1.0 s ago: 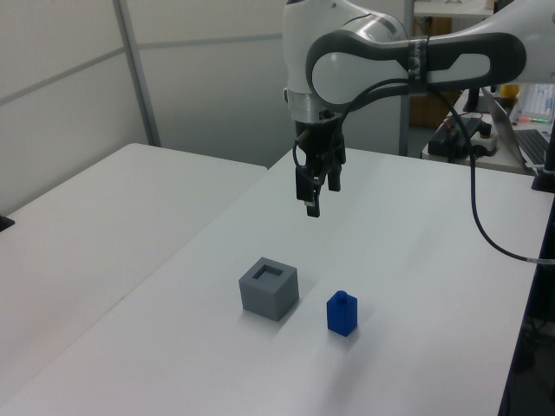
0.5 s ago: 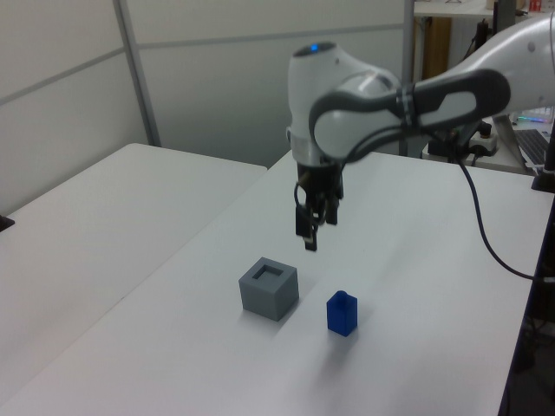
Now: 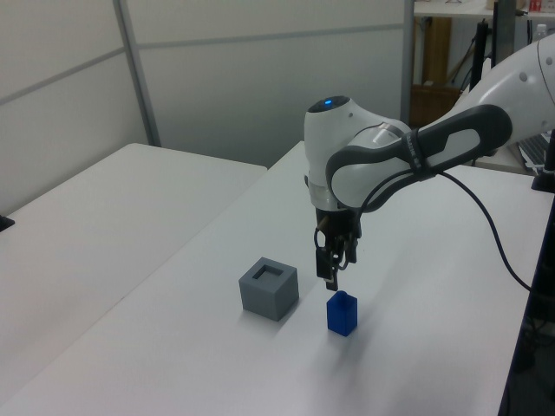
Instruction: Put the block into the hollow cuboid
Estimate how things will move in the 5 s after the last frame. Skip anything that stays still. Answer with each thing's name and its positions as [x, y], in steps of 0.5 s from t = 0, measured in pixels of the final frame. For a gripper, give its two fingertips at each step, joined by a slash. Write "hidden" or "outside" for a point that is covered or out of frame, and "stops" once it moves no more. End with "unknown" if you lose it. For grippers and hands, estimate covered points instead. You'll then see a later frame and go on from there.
blue block with knob: [342, 314] [342, 314] [342, 313] [343, 313] [337, 297] [322, 254] [285, 250] [269, 259] [268, 259] [265, 265] [265, 265]
gripper: [351, 263]/[333, 289] [361, 283]/[342, 309] [353, 294]/[336, 315] [354, 294]/[336, 316] [355, 303]/[343, 317] [341, 249]/[328, 262] [291, 234]/[278, 246] [277, 250]/[265, 263] [277, 251]/[265, 264] [274, 257]/[263, 270] [275, 245]/[256, 265]

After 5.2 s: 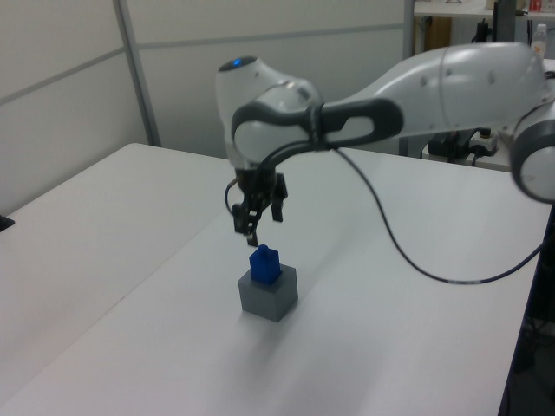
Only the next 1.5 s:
gripper: [278, 223]/[254, 247] [327, 188]/[303, 211] [343, 188]/[318, 210] [343, 189]/[318, 211]

